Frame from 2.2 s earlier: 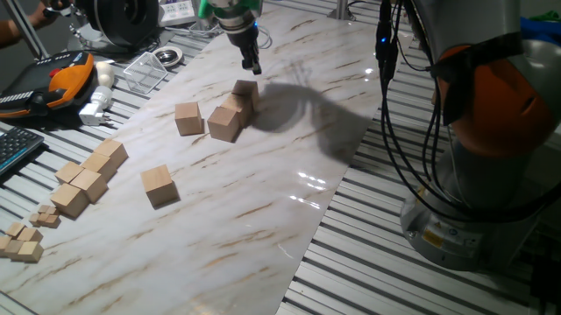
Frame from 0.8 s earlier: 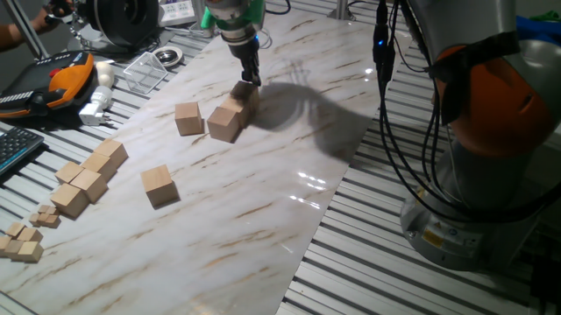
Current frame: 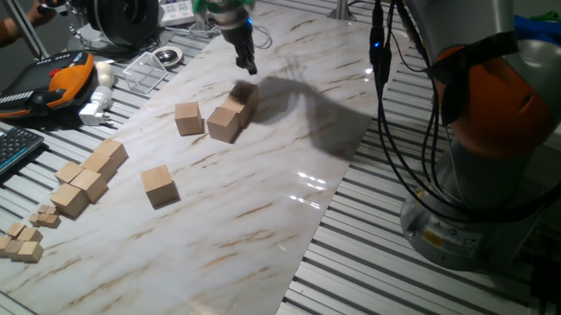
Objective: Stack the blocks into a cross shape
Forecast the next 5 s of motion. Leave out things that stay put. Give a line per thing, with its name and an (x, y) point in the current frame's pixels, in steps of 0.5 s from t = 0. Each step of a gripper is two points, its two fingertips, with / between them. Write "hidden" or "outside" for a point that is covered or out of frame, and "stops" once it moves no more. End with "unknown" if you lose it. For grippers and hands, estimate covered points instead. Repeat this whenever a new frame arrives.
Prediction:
wooden cube: (188, 118) (188, 118) (188, 118) (188, 118) (188, 118) (188, 118) (188, 118) (188, 118) (188, 117) (193, 111) (197, 108)
gripper: (251, 72)/(251, 72) (238, 69)/(238, 69) (224, 67)/(224, 67) (220, 88)/(220, 88) (215, 94)/(215, 94) (215, 94)/(215, 94) (194, 108)/(194, 108) (184, 123)/(184, 123) (177, 124)/(177, 124) (182, 114)/(182, 114) (188, 114)/(188, 114)

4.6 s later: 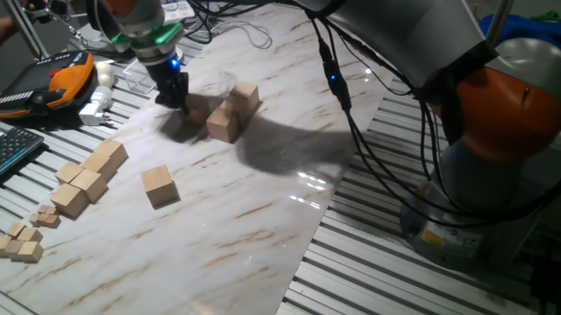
gripper: (183, 114)/(183, 114) (188, 113)/(188, 113) (196, 108)/(196, 108) (181, 104)/(181, 104) (177, 101)/(177, 101) (177, 102)/(177, 102) (177, 101)/(177, 101) (177, 101)/(177, 101) (176, 100)/(176, 100) (172, 98)/(172, 98) (182, 97)/(182, 97)

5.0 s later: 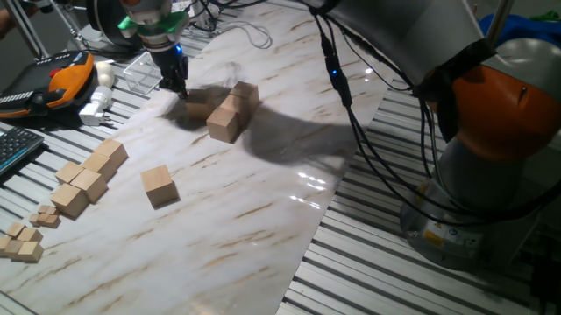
gripper: (182, 97)/(182, 97) (192, 100)/(192, 100) (196, 100)/(196, 100) (197, 100)/(197, 100) (196, 101)/(196, 101) (183, 103)/(183, 103) (184, 111)/(184, 111) (190, 110)/(190, 110) (191, 110)/(191, 110) (185, 110)/(185, 110) (176, 112)/(176, 112)

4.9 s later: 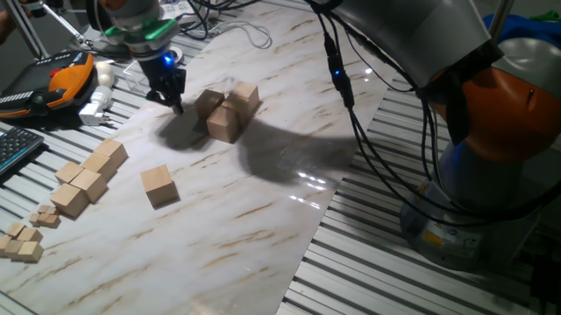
gripper: (177, 112)/(177, 112) (172, 116)/(172, 116) (174, 116)/(174, 116) (187, 110)/(187, 110) (193, 108)/(193, 108) (185, 97)/(185, 97) (189, 100)/(189, 100) (194, 103)/(194, 103) (195, 103)/(195, 103) (188, 102)/(188, 102) (176, 103)/(176, 103)

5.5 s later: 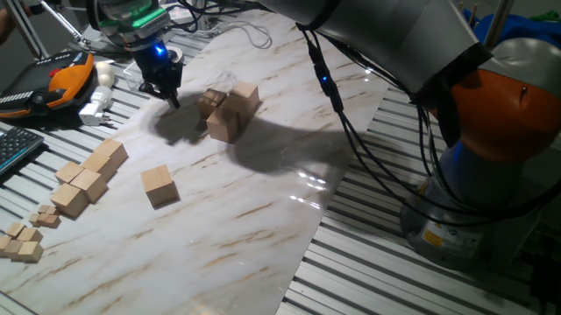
gripper: (174, 106)/(174, 106) (174, 105)/(174, 105) (174, 105)/(174, 105) (174, 106)/(174, 106) (156, 108)/(156, 108) (149, 128)/(149, 128) (142, 144)/(142, 144) (142, 149)/(142, 149) stops

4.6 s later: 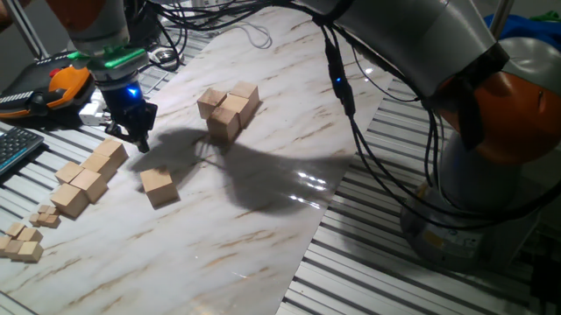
gripper: (143, 148)/(143, 148) (142, 151)/(142, 151) (130, 167)/(130, 167) (127, 178)/(127, 178) (135, 180)/(135, 180) (139, 178)/(139, 178) stops

